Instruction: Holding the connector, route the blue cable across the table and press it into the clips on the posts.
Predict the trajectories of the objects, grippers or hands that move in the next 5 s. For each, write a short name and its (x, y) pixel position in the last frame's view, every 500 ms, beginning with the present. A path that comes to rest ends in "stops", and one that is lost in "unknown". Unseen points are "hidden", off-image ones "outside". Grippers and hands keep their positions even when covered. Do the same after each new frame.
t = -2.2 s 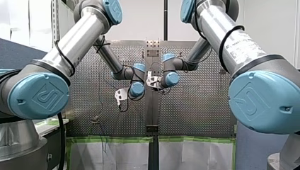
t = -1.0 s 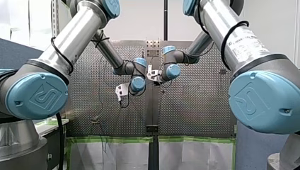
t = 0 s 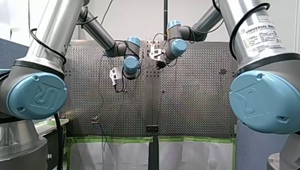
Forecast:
robot's left gripper: (132, 75) (132, 61) (130, 41) (133, 54) (136, 61) (131, 50) (131, 53) (131, 55) (132, 55) (132, 57) (130, 59)
robot's right gripper: (158, 66) (159, 54) (157, 55) (159, 55) (161, 53) (161, 53) (163, 53) (164, 54) (166, 54) (168, 54) (169, 54)

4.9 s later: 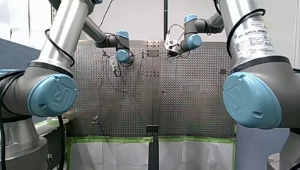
robot's left gripper: (131, 58) (128, 59) (131, 56) (132, 53) (136, 46) (139, 43) (147, 45) (151, 49) (153, 49) (154, 52) (153, 55)

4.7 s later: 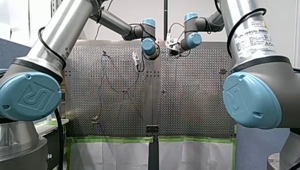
blue cable with connector: (118, 84) (118, 84) (118, 84) (118, 85) (119, 85) (119, 85) (120, 86) (121, 87) (122, 88) stops
robot's left gripper: (154, 55) (152, 55) (151, 55) (151, 55) (152, 61) (153, 69) (152, 85) (154, 85) (157, 92) stops
robot's right gripper: (171, 52) (171, 52) (170, 53) (170, 59) (171, 64) (174, 71) (177, 78) (179, 89) (182, 94) (185, 91) (189, 92)

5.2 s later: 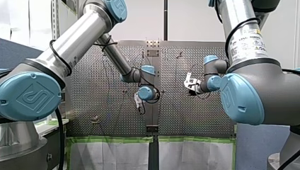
robot's left gripper: (158, 94) (157, 90) (155, 92) (155, 91) (155, 92) (153, 91) (150, 90) (148, 92) (150, 87) (155, 86) (169, 84)

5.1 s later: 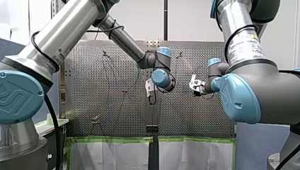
robot's left gripper: (171, 85) (181, 93) (182, 86) (182, 87) (180, 88) (178, 93) (176, 92) (176, 89) (176, 89) (175, 88) (174, 77)
robot's right gripper: (195, 93) (198, 92) (198, 92) (198, 92) (198, 92) (198, 92) (198, 92) (197, 92) (197, 91) (196, 84) (196, 77)

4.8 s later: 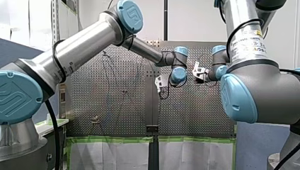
robot's left gripper: (174, 81) (176, 76) (179, 71) (180, 62) (181, 58) (181, 55) (177, 54) (174, 54) (173, 54) (173, 57) (174, 59)
robot's right gripper: (196, 80) (196, 70) (197, 63) (198, 60) (198, 55) (198, 52) (198, 52) (198, 52) (197, 53) stops

